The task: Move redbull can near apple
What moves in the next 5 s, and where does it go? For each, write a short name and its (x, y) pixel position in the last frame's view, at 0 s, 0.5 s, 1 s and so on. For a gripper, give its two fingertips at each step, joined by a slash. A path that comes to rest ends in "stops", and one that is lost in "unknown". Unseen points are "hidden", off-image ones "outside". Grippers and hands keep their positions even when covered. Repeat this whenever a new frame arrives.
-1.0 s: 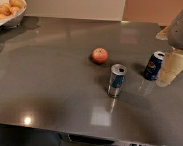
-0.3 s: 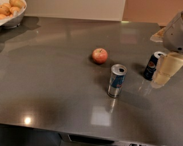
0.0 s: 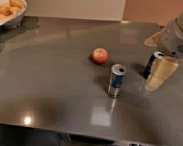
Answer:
silver and blue Red Bull can: (117, 81) (117, 81) (117, 81) (117, 81) (117, 81) (116, 80) (116, 75) (114, 65) (112, 58) (111, 56) (111, 56)
robot gripper: (145, 43)/(148, 89) (135, 49)/(140, 92) (127, 53)/(132, 95) (120, 55)/(126, 97) (113, 62)/(118, 97) (112, 66)/(114, 87) (110, 62)/(111, 78) (110, 53)/(109, 67) (108, 45)/(106, 59) (108, 43)/(106, 56) (108, 44)/(106, 56)

